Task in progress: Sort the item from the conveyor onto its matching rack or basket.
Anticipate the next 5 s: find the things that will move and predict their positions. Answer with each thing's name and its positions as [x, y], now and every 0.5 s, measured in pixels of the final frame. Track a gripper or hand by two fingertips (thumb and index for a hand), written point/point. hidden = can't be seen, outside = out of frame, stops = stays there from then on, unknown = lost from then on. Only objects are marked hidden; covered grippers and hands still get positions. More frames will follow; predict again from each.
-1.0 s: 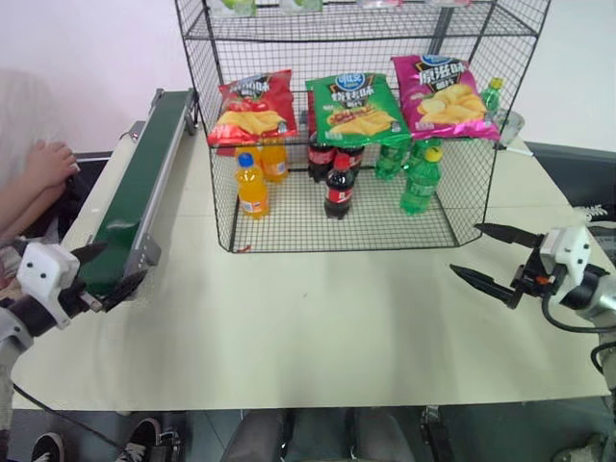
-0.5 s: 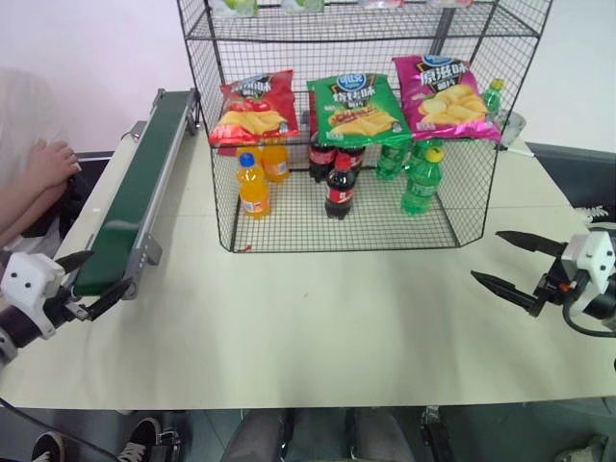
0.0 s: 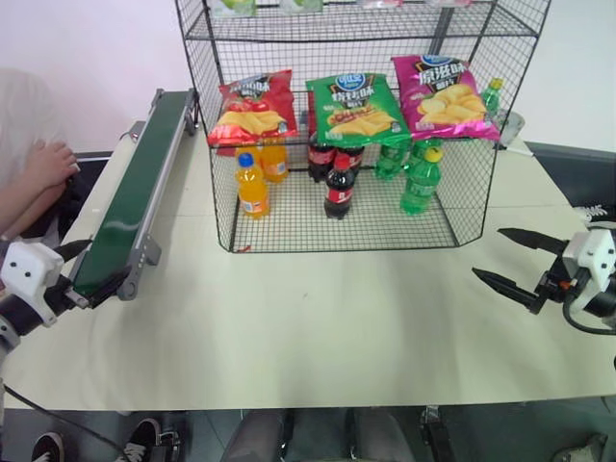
red chip bag: [254, 110] [254, 110] [215, 96] [80, 59] [161, 83] [160, 107] [157, 130] [143, 154] [131, 184] [117, 217] [103, 258]
left gripper: [93, 240]/[131, 267] [96, 242]/[134, 269] [99, 249]/[136, 276] [100, 253]/[136, 282] [88, 257]/[125, 290] [61, 278]/[93, 312] [36, 290]/[64, 322] [54, 279]/[83, 310] [61, 278]/[91, 308] [68, 273]/[98, 302] [77, 267]/[109, 298]
right gripper: [497, 230]/[472, 269] [497, 227]/[471, 266] [495, 227]/[468, 265] [468, 228]/[446, 268] [390, 243]/[380, 292] [374, 249]/[366, 298] [364, 252]/[356, 301] [361, 245]/[351, 293] stops
human hand: [42, 142]/[65, 144] [48, 91]/[65, 90] [192, 102]/[204, 137] [42, 72]/[48, 82] [139, 83]/[149, 91] [100, 96]/[111, 102] [56, 134]/[66, 144] [46, 155]/[57, 169] stops

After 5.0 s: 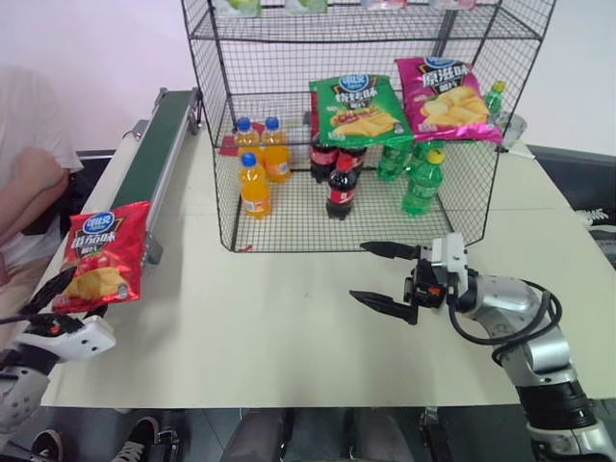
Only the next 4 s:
red chip bag: [103, 258] [94, 261] [100, 237] [128, 214] [227, 146] [243, 109] [267, 94] [262, 98] [277, 104]
left gripper: [77, 267]/[109, 298] [92, 269]/[98, 277] [94, 247]/[99, 255] [122, 219]/[126, 228] [217, 149]/[219, 158] [237, 112]/[240, 120] [266, 95]/[269, 103] [255, 98]/[263, 107] [260, 90]/[277, 127]
right gripper: [359, 245]/[348, 292] [362, 245]/[350, 291] [379, 236]/[366, 280] [423, 212]/[404, 251] [434, 196]/[412, 235] [421, 181]/[398, 218] [417, 181]/[394, 218] [417, 188]/[393, 222] [415, 189]/[392, 225]

